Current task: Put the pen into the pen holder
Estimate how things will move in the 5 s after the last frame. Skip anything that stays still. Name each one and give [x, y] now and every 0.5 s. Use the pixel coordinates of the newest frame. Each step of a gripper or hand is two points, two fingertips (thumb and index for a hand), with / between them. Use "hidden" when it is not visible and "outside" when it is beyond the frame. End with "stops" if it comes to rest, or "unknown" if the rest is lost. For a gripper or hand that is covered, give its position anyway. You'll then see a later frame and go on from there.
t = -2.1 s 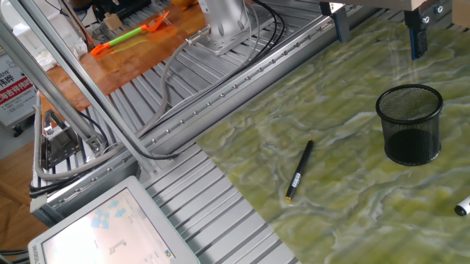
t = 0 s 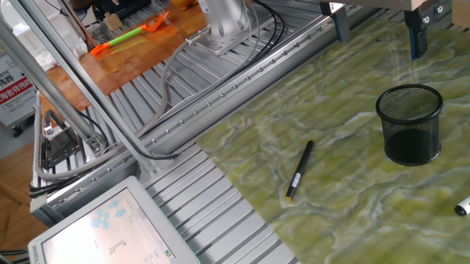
robot gripper: [345, 40]/[417, 57] [345, 40]/[417, 57] [344, 42]/[414, 59] [340, 48]/[399, 70] [339, 58]/[379, 81] [353, 65]/[380, 82] [359, 69]/[372, 77] [361, 70]/[365, 72] [364, 72]/[368, 74] stops

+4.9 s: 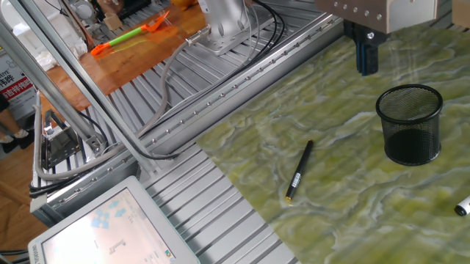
robot gripper: [365, 72]/[369, 74] [365, 71]/[369, 73] [363, 67]/[367, 70] [367, 68]/[372, 70] [361, 73]/[366, 75] [331, 100]/[336, 103] [338, 142]/[343, 145] [416, 159]/[423, 163] [438, 161]/[446, 164] [438, 165]/[445, 169] [436, 166]/[444, 171]
human hand: outside outside outside outside [168, 2]/[167, 7] [172, 3]/[170, 7] outside [183, 1]/[185, 7] [185, 1]/[188, 6] [174, 2]/[177, 6] [172, 5]/[174, 10]

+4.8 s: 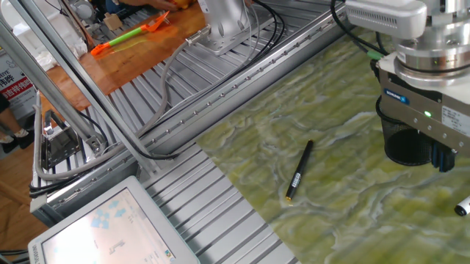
black mesh pen holder: [410, 125] [410, 125] [410, 125] [410, 125] [410, 125] [410, 125] [403, 120] [393, 106] stops
orange and green toy shovel: [131, 34] [131, 34] [131, 34] [131, 34] [131, 34] [131, 34] [132, 33] [133, 33] [125, 33] [116, 35] [118, 40]
robot gripper: [438, 166]/[446, 171] [433, 166]/[441, 170] [424, 164]/[431, 169] [433, 171]/[441, 175] [439, 174]/[447, 178] [439, 183]/[448, 187] outside outside outside outside outside
human hand: [174, 4]/[178, 10] [168, 5]/[169, 10] [174, 4]/[178, 10] [175, 5]/[179, 10] [169, 6]/[172, 11] [156, 14]/[155, 21] [155, 15]/[152, 23] [151, 15]/[147, 23] [133, 21]/[129, 31] [122, 26]/[117, 37] [121, 27]/[117, 39]

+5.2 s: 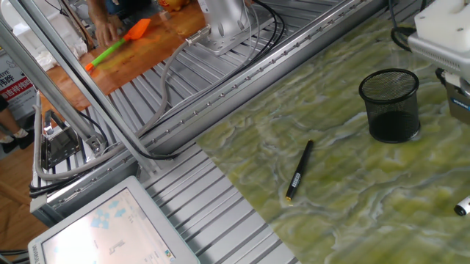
white marker pen: [463, 207] [463, 207] [461, 204] [462, 205] [462, 205] [462, 205] [462, 204] [461, 204] [461, 204] [459, 203] [458, 191]
human hand: [122, 28]/[117, 40] [122, 28]/[117, 37] [95, 10]/[90, 18] outside outside outside outside outside outside outside outside

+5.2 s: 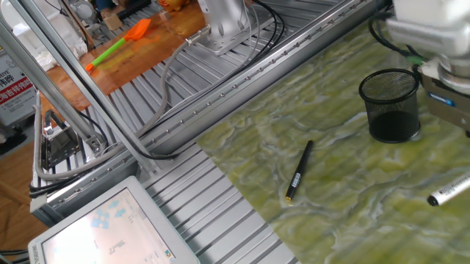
white marker pen: [457, 186] [445, 166] [431, 140] [424, 144] [417, 152] [407, 151] [397, 145] [399, 112] [403, 70] [385, 69] [368, 68]
robot gripper: outside outside [441, 127]/[454, 133] [433, 131]/[445, 137] [427, 136]/[440, 143] [418, 137]/[430, 143] [409, 132]/[420, 138] [409, 99]/[422, 105] [412, 55]/[425, 60] [395, 56]/[408, 60] [378, 57]/[391, 61]

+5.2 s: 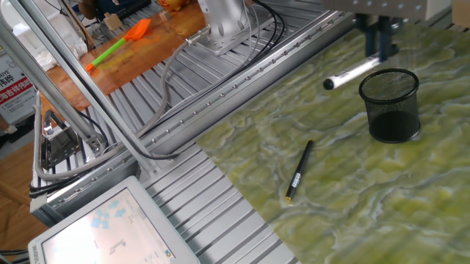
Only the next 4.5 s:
white marker pen: [361, 68] [345, 82] [328, 95] [334, 96] [349, 92] [359, 90] [364, 91] [368, 91] stops
robot gripper: [371, 58]/[384, 61] [354, 73]/[367, 76] [337, 87]/[350, 90] [342, 89]/[355, 92] [357, 87]/[370, 89] [367, 86]/[380, 88] [371, 87]/[384, 88] stops

